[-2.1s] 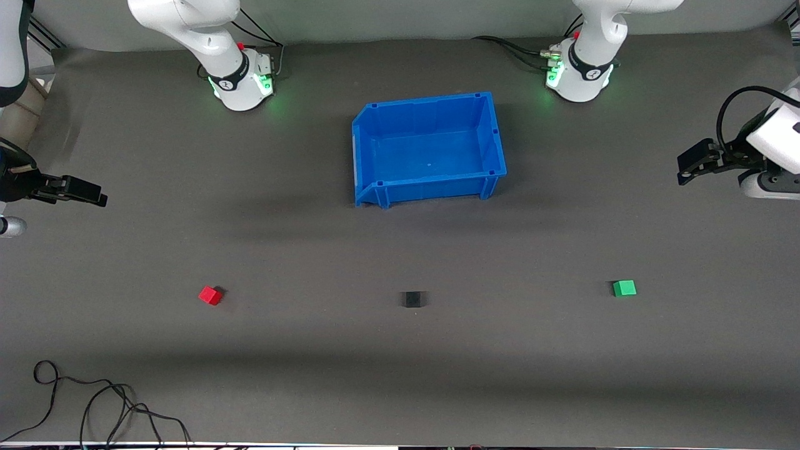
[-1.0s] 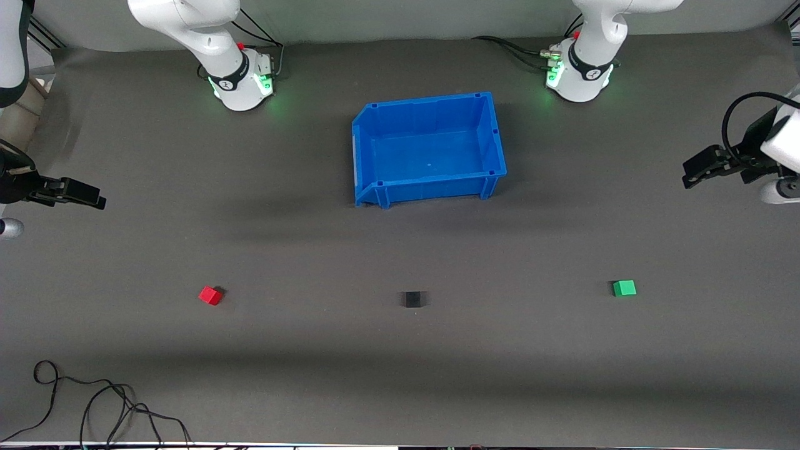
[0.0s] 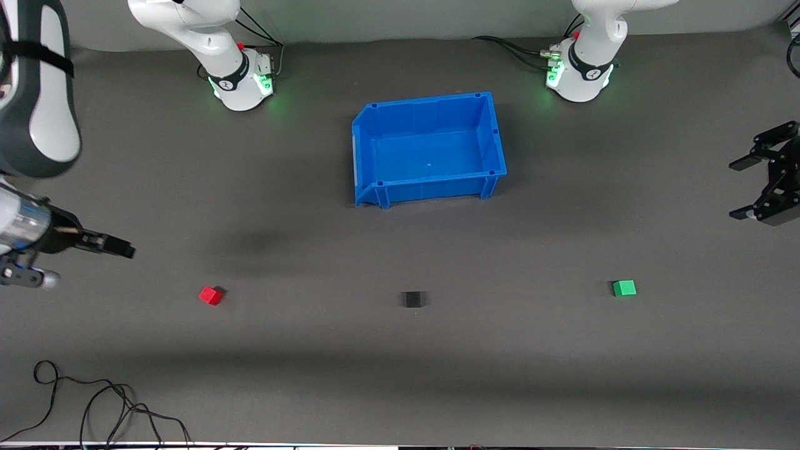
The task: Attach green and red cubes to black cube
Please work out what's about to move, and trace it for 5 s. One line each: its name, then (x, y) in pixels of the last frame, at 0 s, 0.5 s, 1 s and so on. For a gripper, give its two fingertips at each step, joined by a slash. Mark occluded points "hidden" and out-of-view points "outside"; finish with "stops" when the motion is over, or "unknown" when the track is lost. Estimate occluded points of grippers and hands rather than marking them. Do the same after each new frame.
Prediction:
red cube: (211, 296) (211, 296) (211, 296) (211, 296) (211, 296) (211, 296) (213, 297) (215, 298) (236, 308) (259, 317) (298, 314)
green cube: (624, 288) (624, 288) (624, 288) (624, 288) (624, 288) (624, 288) (624, 287) (626, 286) (577, 299) (527, 311) (471, 312)
robot's left gripper: (733, 215)/(732, 170) (729, 258)/(715, 213) (691, 293)/(680, 253) (659, 300)/(653, 263) (644, 304)/(636, 270) (636, 304)/(628, 270) (628, 300)/(622, 272) (628, 296)/(625, 282) (601, 311)/(598, 296) (529, 323)/(527, 307) (473, 322)/(471, 307)
robot's right gripper: (95, 247)/(133, 254) (134, 267)/(160, 283) (163, 282)/(184, 304) (188, 292)/(209, 312) (199, 294)/(219, 314) (204, 295)/(220, 310) (207, 298)/(218, 308) (208, 299)/(217, 307) (211, 308)/(217, 319) (256, 314)/(258, 328) (295, 310)/(295, 325)

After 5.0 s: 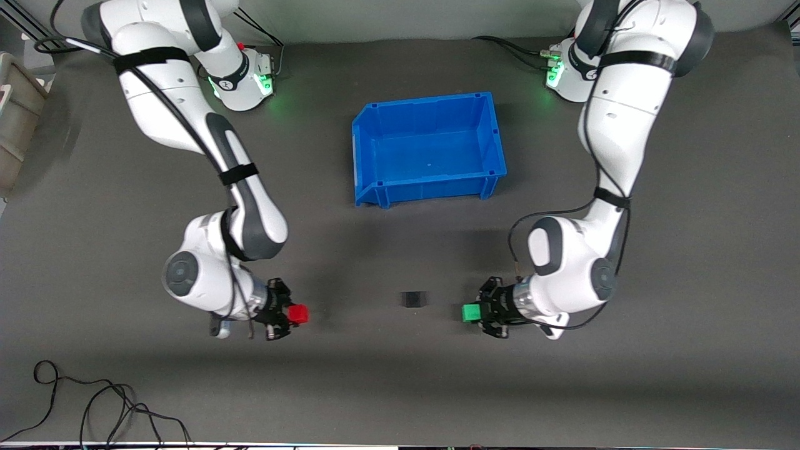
red cube: (298, 314) (343, 312) (363, 303) (374, 299) (371, 301) (375, 304) (387, 298) (391, 297) stops
green cube: (471, 312) (446, 304) (437, 301) (429, 298) stops
robot's left gripper: (473, 322)/(471, 307) (447, 313)/(446, 299) (438, 311)/(437, 296) (430, 308)/(429, 294) (427, 307)/(426, 293) (429, 314)/(428, 285) (447, 326)/(444, 293) (494, 342)/(488, 307) (503, 345)/(496, 310) (531, 344)/(527, 307) (610, 319)/(621, 283)
robot's right gripper: (295, 310)/(295, 325) (341, 307)/(340, 322) (363, 299)/(361, 313) (372, 293)/(369, 308) (370, 296)/(367, 310) (372, 299)/(370, 313) (383, 293)/(381, 307) (388, 293)/(386, 307) (392, 290)/(391, 303) (392, 290)/(390, 306) (386, 290)/(383, 325)

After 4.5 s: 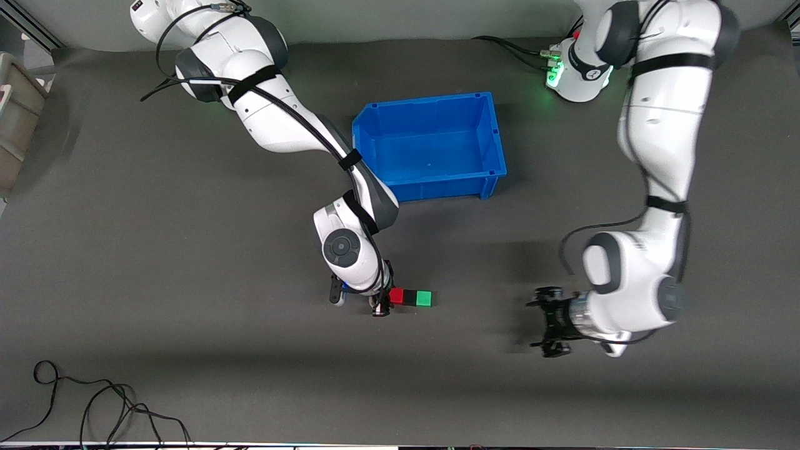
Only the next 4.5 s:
robot's left gripper: (534, 344)/(530, 307) (614, 317)/(626, 282) (668, 252)/(697, 224) (696, 186)/(739, 172) (686, 179)/(740, 178) (686, 177)/(741, 179) (689, 175)/(745, 177) stops
robot's right gripper: (392, 290)/(390, 307) (385, 290)/(381, 325) (301, 261)/(309, 303) (167, 211)/(191, 248) (57, 203)/(98, 217) (48, 217)/(91, 225) (56, 217)/(101, 223) (55, 211)/(100, 216) stops

